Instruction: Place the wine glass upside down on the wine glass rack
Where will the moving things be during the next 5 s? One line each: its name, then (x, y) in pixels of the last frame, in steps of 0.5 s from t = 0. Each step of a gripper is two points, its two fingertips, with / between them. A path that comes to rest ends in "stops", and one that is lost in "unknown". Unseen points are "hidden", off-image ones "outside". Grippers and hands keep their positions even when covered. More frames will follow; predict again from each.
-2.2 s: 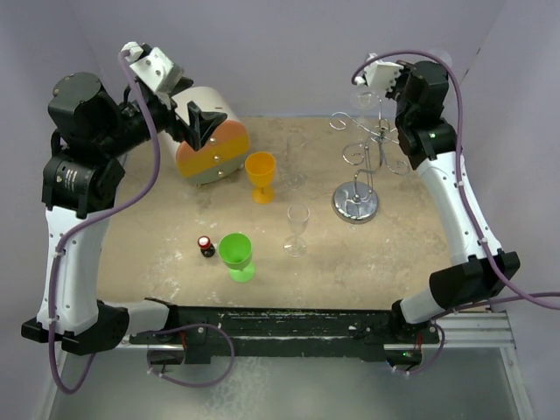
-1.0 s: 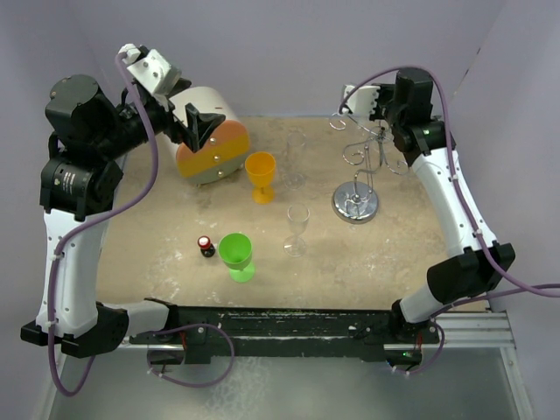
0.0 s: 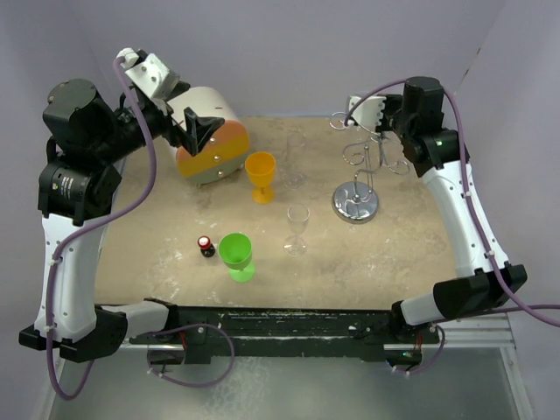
robot's right gripper: (405, 97)/(405, 97) (409, 99)/(409, 99) (415, 98)/(415, 98) (414, 94)/(414, 94) (411, 91)/(411, 91) (405, 93)/(405, 93) (402, 99)/(402, 99) (399, 103)/(400, 100) (397, 104)/(398, 99) (392, 103)/(394, 98) (382, 101)/(386, 94)

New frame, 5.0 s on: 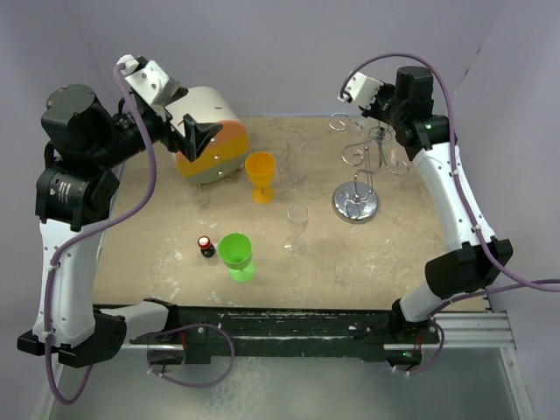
green plastic goblet: (237, 255) (237, 255) (237, 255) (237, 255) (237, 255) (237, 255) (236, 257) (235, 238) (248, 198) (274, 142) (292, 102)
robot's left gripper: (190, 90)/(221, 123) (190, 91)/(222, 124) (192, 96)/(223, 127) (220, 138)/(237, 169) (231, 211)/(234, 234) (241, 236)/(240, 245) (238, 243)/(238, 243) (233, 216)/(233, 216) (233, 183)/(233, 183) (256, 114)/(256, 114) (268, 78)/(268, 78)
robot's right gripper: (383, 101)/(387, 95) (384, 95)/(389, 88) (398, 76)/(407, 65) (391, 95)/(415, 75) (376, 134)/(401, 104) (378, 138)/(404, 108) (380, 139)/(407, 109) (382, 141)/(414, 112) (374, 152)/(401, 123) (360, 147)/(379, 120) (335, 135)/(346, 114)

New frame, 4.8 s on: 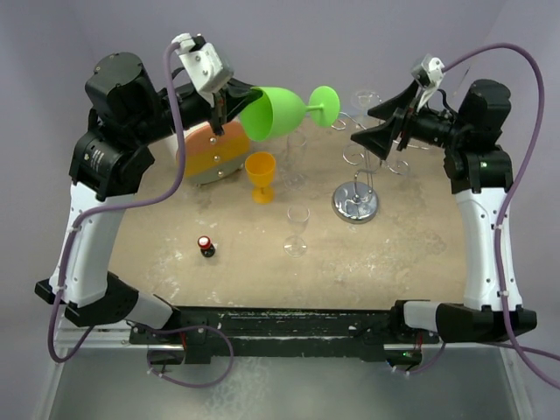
green plastic goblet: (286, 112) (298, 92) (300, 90) (303, 91) (314, 90) (372, 76) (451, 97) (481, 126) (448, 153) (426, 158) (418, 164)
robot's left gripper: (262, 91)/(262, 91) (273, 73)/(273, 73) (275, 71)/(275, 71) (280, 72)/(280, 72) (277, 70)/(282, 76) (229, 63)/(258, 101) (211, 70)/(245, 109) (206, 69)/(241, 107) (201, 70)/(236, 109) stops
robot's right gripper: (351, 135)/(366, 112) (336, 114)/(348, 97) (340, 90)/(344, 86) (341, 85)/(344, 84) (349, 84)/(349, 84) (425, 61)/(425, 61) (529, 76)/(529, 76) (510, 109)/(510, 109) (465, 121)/(465, 121) (438, 120)/(438, 120) (423, 126)/(423, 126)

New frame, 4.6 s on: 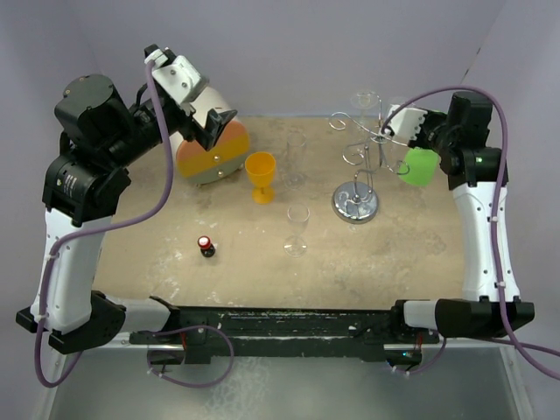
green plastic goblet: (423, 158) (417, 165) (411, 171) (415, 174) (419, 176) (421, 170) (419, 163) (410, 166) (409, 165) (417, 165) (417, 165)
robot's left gripper: (201, 70)/(236, 109) (199, 70)/(234, 108) (200, 70)/(234, 109) (203, 72)/(237, 111) (203, 74)/(236, 113) (202, 74)/(235, 113) (199, 72)/(234, 110) (202, 76)/(235, 114) (231, 120)/(251, 156) (275, 171)/(284, 199) (296, 189)/(302, 206)
robot's right gripper: (436, 121)/(436, 121) (421, 126)/(421, 126) (422, 134)/(422, 134) (432, 139)/(432, 139) (436, 141)/(436, 140) (442, 147)/(445, 142) (444, 160)/(454, 143) (445, 163)/(473, 138) (454, 150)/(497, 127) (442, 145)/(487, 122) (434, 149)/(477, 126)

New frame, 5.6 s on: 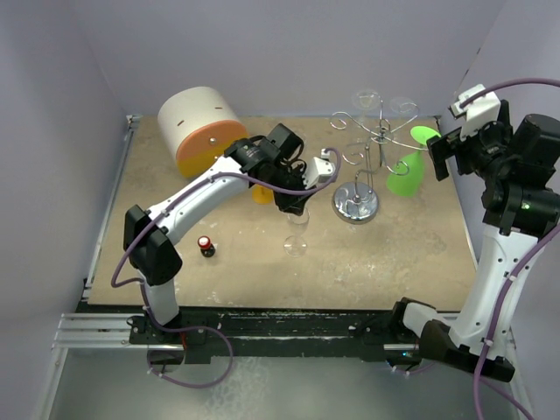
clear wine glass: (297, 230) (293, 233) (281, 211) (269, 165) (275, 108) (290, 89) (296, 90) (299, 91) (301, 93) (305, 102) (307, 130)
robot's left gripper: (301, 210)/(303, 215) (297, 213)/(297, 213) (278, 196)/(278, 196) (254, 148)/(254, 148) (245, 85)/(245, 85) (267, 76)/(267, 76) (266, 73)/(266, 73) (270, 77)/(270, 77) (271, 77)/(271, 77) (248, 67)/(264, 86) (154, 31)/(207, 68)
robot's right gripper: (432, 150)/(473, 128) (431, 149)/(472, 128) (421, 153)/(457, 128) (401, 134)/(427, 111) (359, 118)/(374, 94) (330, 105)/(344, 87) (333, 94)/(344, 86) (327, 97)/(331, 94) (329, 95)/(329, 95) (346, 91)/(346, 91) (347, 106)/(347, 106)

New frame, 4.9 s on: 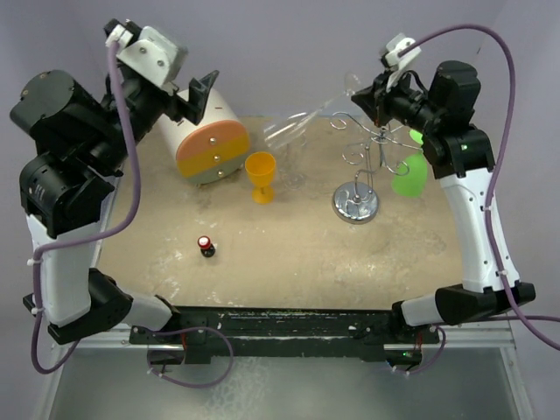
clear wine glass: (305, 120) (310, 155) (327, 164) (327, 158) (314, 155) (306, 156) (303, 158) (308, 162) (315, 168) (321, 171) (334, 171)
robot's left gripper: (173, 35)/(218, 69) (156, 34)/(208, 69) (162, 34)/(212, 70) (164, 35)/(214, 71) (170, 43)/(216, 79) (184, 57)/(226, 92) (192, 66)/(231, 100) (194, 69)/(232, 102) (199, 71)/(236, 102) stops
robot's right gripper: (353, 95)/(353, 95) (348, 116)/(349, 115) (361, 121)/(361, 120) (366, 113)/(366, 113) (355, 113)/(356, 113) (348, 112)/(348, 112) (341, 112)/(341, 112) (343, 119)/(343, 119) (346, 125)/(346, 125) (346, 129)/(348, 124) (352, 132)/(356, 122)

